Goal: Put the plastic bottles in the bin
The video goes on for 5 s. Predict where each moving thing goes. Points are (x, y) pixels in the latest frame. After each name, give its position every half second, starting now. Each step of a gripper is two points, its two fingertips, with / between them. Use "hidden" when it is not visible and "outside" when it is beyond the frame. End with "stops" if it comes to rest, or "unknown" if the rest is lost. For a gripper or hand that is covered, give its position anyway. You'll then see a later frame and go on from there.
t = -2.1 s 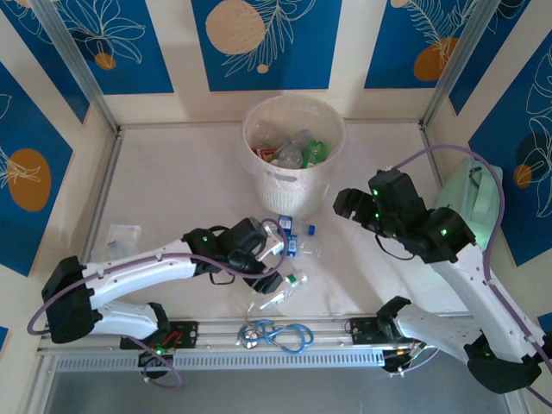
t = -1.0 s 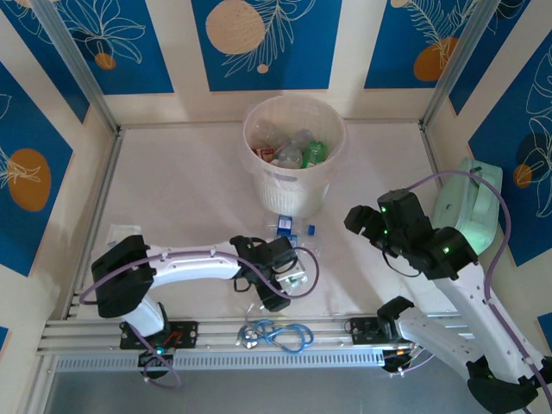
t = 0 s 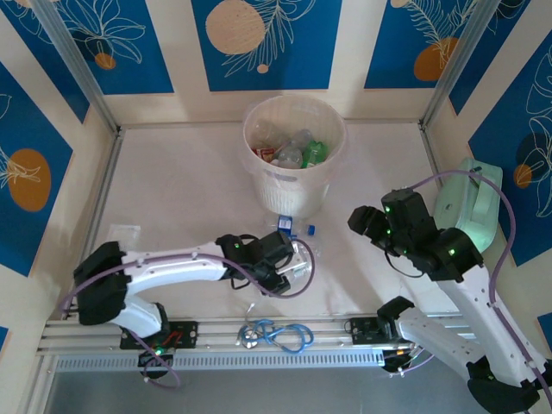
clear bottle with green and white label: (285, 278) (286, 251) (278, 245) (278, 237) (278, 224) (283, 199) (304, 150) (311, 141) (314, 140) (313, 139) (309, 137)
robot's left gripper: (277, 270)/(284, 285) (271, 237)/(282, 251) (266, 234)/(276, 245) (269, 233)/(278, 242) (263, 228)/(278, 242) (233, 212)/(258, 223) (210, 222)/(239, 221) (210, 229)/(239, 227) (209, 232)/(238, 229) (206, 232)/(235, 228) (205, 230)/(233, 224)
robot's right gripper: (357, 219)/(378, 231) (301, 221)/(325, 224) (280, 218)/(303, 219) (273, 217)/(292, 217) (271, 213)/(283, 212) (287, 168)/(299, 170) (312, 107)/(324, 111) (314, 114)/(340, 121) (317, 111)/(338, 116) (313, 101)/(332, 104) (306, 118)/(315, 119)

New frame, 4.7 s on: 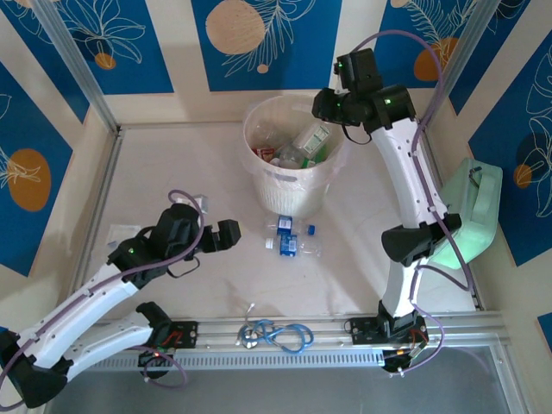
blue-label bottle with white cap: (294, 246) (294, 246) (294, 246) (294, 246) (291, 247) (283, 249) (276, 252) (277, 252) (283, 250) (289, 248) (291, 246)
robot's left gripper: (207, 232)/(236, 227) (205, 229)/(233, 223) (208, 229)/(234, 222) (229, 243)/(247, 231) (239, 245)/(252, 232) (235, 249)/(249, 235) (235, 252)/(249, 238) (235, 260)/(249, 244) (248, 258)/(259, 243) (258, 255)/(269, 240) (261, 256)/(271, 241)
robot's right gripper: (319, 108)/(331, 110) (297, 121)/(307, 121) (293, 122)/(313, 120) (330, 227)/(351, 225) (315, 236)/(336, 246) (297, 240)/(319, 243) (278, 263)/(300, 256) (279, 263)/(302, 256) (289, 262)/(313, 256) (295, 261)/(320, 256) (302, 250)/(328, 253)

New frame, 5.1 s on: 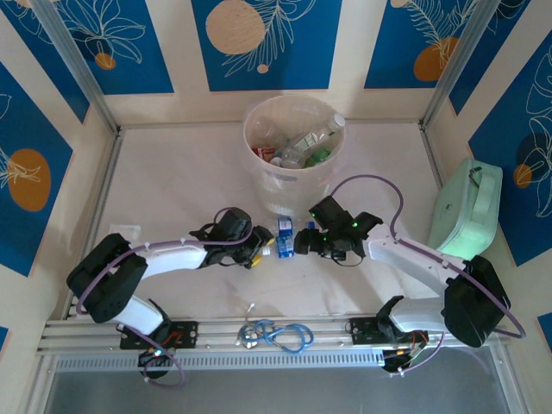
blue-label bottle with white cap: (291, 246) (293, 246) (296, 245) (294, 245) (289, 201) (285, 164) (284, 158) stops
robot's left gripper: (261, 256)/(272, 241) (267, 252)/(275, 240) (271, 249)/(275, 242) (268, 249)/(272, 242) (251, 240)/(257, 235) (254, 143)/(259, 136) (243, 135)/(263, 111) (206, 177)/(223, 158) (221, 174)/(226, 167) (215, 222)/(221, 214) (214, 224)/(220, 216)
robot's right gripper: (301, 248)/(326, 251) (297, 248)/(318, 251) (293, 254)/(310, 256) (319, 241)/(337, 247) (352, 215)/(371, 225) (352, 223)/(371, 233) (347, 224)/(367, 235) (328, 221)/(339, 229) (328, 218)/(334, 226) (320, 215)/(324, 221) (306, 226)/(310, 230)

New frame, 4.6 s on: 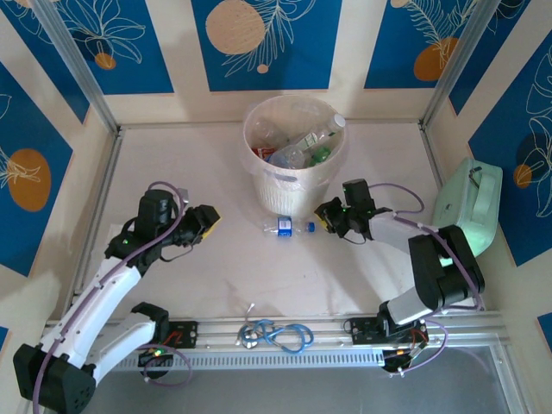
blue-label bottle with blue cap: (289, 227) (282, 227) (276, 227) (273, 227) (272, 227) (266, 227) (258, 236) (256, 210) (309, 105) (301, 135) (300, 137)
robot's left gripper: (214, 224)/(220, 216) (214, 224)/(220, 216) (211, 223)/(217, 215) (207, 225)/(214, 217) (207, 226)/(213, 218) (208, 228)/(214, 219) (208, 227)/(215, 219) (204, 215)/(211, 206) (203, 215)/(210, 207) (204, 216)/(211, 207) (192, 214)/(211, 197)
robot's right gripper: (317, 215)/(321, 220) (302, 230)/(306, 234) (281, 253)/(294, 259) (279, 239)/(302, 235) (278, 248)/(297, 239) (275, 251)/(289, 244) (272, 256)/(279, 251) (269, 223)/(277, 218) (308, 138)/(317, 137) (300, 141)/(318, 140) (314, 169)/(340, 166)

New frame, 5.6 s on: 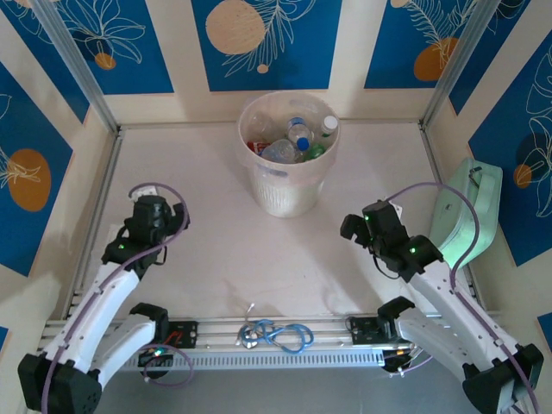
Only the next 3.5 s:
robot's left gripper: (143, 218)/(176, 208) (142, 213)/(175, 204) (148, 210)/(181, 201) (151, 211)/(183, 202) (148, 217)/(180, 211) (150, 210)/(181, 207) (160, 199)/(189, 199) (160, 196)/(190, 196)
robot's right gripper: (351, 224)/(382, 236) (282, 147)/(314, 143) (250, 144)/(279, 143) (286, 138)/(318, 140) (348, 200)/(381, 204) (363, 217)/(393, 222) (349, 201)/(377, 201) (351, 194)/(379, 194)

